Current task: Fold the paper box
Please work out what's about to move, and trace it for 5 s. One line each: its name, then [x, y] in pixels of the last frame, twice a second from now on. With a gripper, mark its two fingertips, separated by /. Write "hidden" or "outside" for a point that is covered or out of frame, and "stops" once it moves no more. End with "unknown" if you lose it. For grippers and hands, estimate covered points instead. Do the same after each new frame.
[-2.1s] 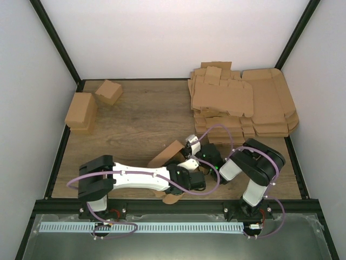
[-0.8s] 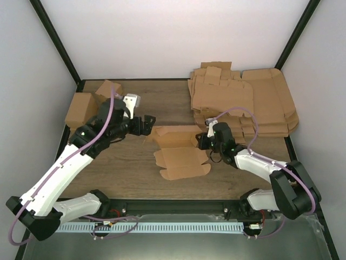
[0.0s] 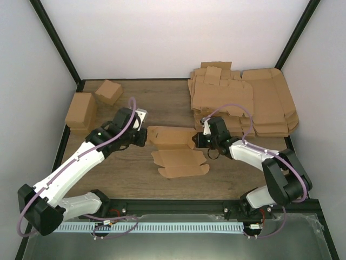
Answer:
brown cardboard box: [177, 151] [178, 154] [180, 153] [182, 152] [181, 149] [180, 141] [175, 130] [173, 127] [168, 116] [165, 135] [166, 139]
robot's left gripper: [146, 132]/[146, 132] [147, 136]/[148, 136] [150, 138]/[150, 138] [149, 139]/[149, 140] [147, 137]/[156, 139] [136, 131]/[155, 132] [150, 138]/[162, 133] [154, 135]/[154, 135] [154, 117]/[154, 117] [153, 129]/[154, 129] [156, 134]/[156, 134]
robot's right gripper: [193, 138]/[194, 138] [192, 141]/[194, 141] [193, 142]/[196, 142] [195, 140]/[195, 140] [195, 139]/[195, 139] [197, 132]/[197, 132] [195, 123]/[195, 123] [193, 120]/[194, 121] [185, 135]/[200, 136] [184, 128]/[197, 125] [182, 131]/[192, 128]

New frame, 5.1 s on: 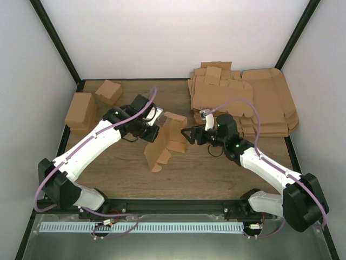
robot's left gripper: [155, 135]/[156, 135] [155, 137]/[156, 138] [148, 125]/[164, 131] [147, 125]/[158, 123] [154, 124]/[163, 122] [159, 128]/[166, 126] [159, 124]/[167, 122] [166, 128]/[172, 126] stops
robot's right gripper: [182, 131]/[192, 128] [184, 128]/[195, 125] [183, 130]/[193, 127] [183, 131]/[193, 127] [183, 131]/[193, 128] [182, 132]/[192, 128] [182, 132]/[192, 129] [182, 133]/[192, 129] [184, 132]/[194, 128] [189, 129]/[200, 124] [182, 111]/[192, 105]

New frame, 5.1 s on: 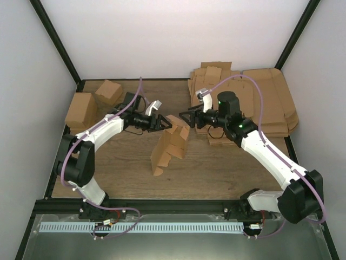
brown cardboard box: [171, 143] [168, 146] [164, 144] [162, 143] [162, 143] [161, 142] [159, 141] [160, 140] [161, 137] [160, 137] [158, 138]
robot's left gripper: [165, 127]/[171, 126] [165, 127]/[171, 126] [157, 119]/[166, 119] [149, 121]/[161, 125] [151, 122]/[160, 135] [154, 126]/[160, 137] [152, 130]/[152, 130] [152, 129]/[152, 129] [154, 124]/[154, 124] [156, 126]/[156, 126] [159, 120]/[161, 122]
robot's right gripper: [180, 114]/[189, 109] [176, 131]/[181, 126] [176, 133]/[181, 128] [175, 134]/[182, 128] [175, 135]/[182, 128] [172, 136]/[182, 127] [172, 134]/[181, 126] [171, 133]/[181, 125] [173, 134]/[183, 126] [170, 134]/[181, 125] [172, 132]/[182, 123]

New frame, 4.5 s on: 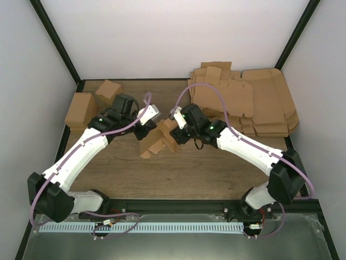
brown cardboard box: [160, 137] [158, 138] [159, 137] [165, 140] [170, 144] [171, 146] [171, 145] [171, 146] [170, 148] [169, 150] [169, 154]
robot's left gripper: [156, 126]/[156, 126] [159, 118]/[162, 121] [150, 107]/[160, 117] [140, 115]/[157, 124] [158, 135]/[173, 149] [161, 142]/[167, 149] [162, 138]/[162, 138] [165, 141]/[165, 141] [162, 140]/[162, 140] [162, 139]/[162, 139] [161, 137]/[167, 142]
robot's right gripper: [170, 134]/[181, 124] [172, 132]/[182, 123] [174, 128]/[182, 122] [187, 135]/[195, 132] [182, 142]/[189, 140] [180, 141]/[187, 139] [181, 140]/[189, 138] [178, 144]/[185, 140] [182, 146]/[185, 145] [183, 145]/[184, 145] [179, 145]/[184, 142]

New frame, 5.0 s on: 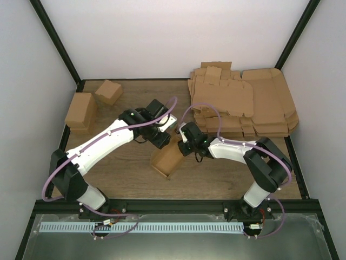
robot's left gripper: [160, 137]/[167, 143] [151, 136]/[168, 146] [152, 155]/[170, 162] [163, 144]/[170, 147] [163, 141]/[163, 141] [170, 141]/[170, 141] [169, 141]/[169, 141] [169, 144]/[183, 160] [170, 153]/[182, 167] [169, 148]/[169, 148] [168, 145]/[168, 146]
robot's right gripper: [179, 145]/[184, 142] [181, 140]/[189, 135] [177, 136]/[185, 130] [175, 134]/[184, 127] [183, 130]/[192, 124] [185, 131]/[199, 119] [187, 134]/[202, 122] [193, 133]/[211, 124] [204, 127]/[224, 122] [197, 135]/[214, 125] [189, 147]/[200, 129]

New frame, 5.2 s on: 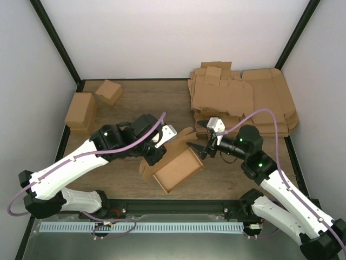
brown cardboard box: [173, 161] [169, 162] [168, 157] [168, 151] [167, 145] [168, 142] [168, 141] [168, 141] [168, 138] [169, 129] [168, 130]
robot's left gripper: [165, 149]/[165, 150] [162, 151]/[162, 151] [161, 149]/[161, 149] [161, 142]/[161, 142] [153, 119]/[170, 127] [119, 120]/[138, 119] [133, 129]/[143, 128] [139, 134]/[146, 133] [148, 134]/[148, 134] [149, 120]/[149, 120] [149, 124]/[149, 124]
robot's right gripper: [187, 143]/[198, 122] [187, 144]/[193, 125] [186, 140]/[189, 133] [188, 135]/[188, 135] [189, 131]/[189, 131] [190, 133]/[190, 133] [189, 132]/[189, 132] [188, 132]/[189, 132] [189, 131]/[189, 131] [187, 121]/[187, 121] [185, 123]/[185, 123]

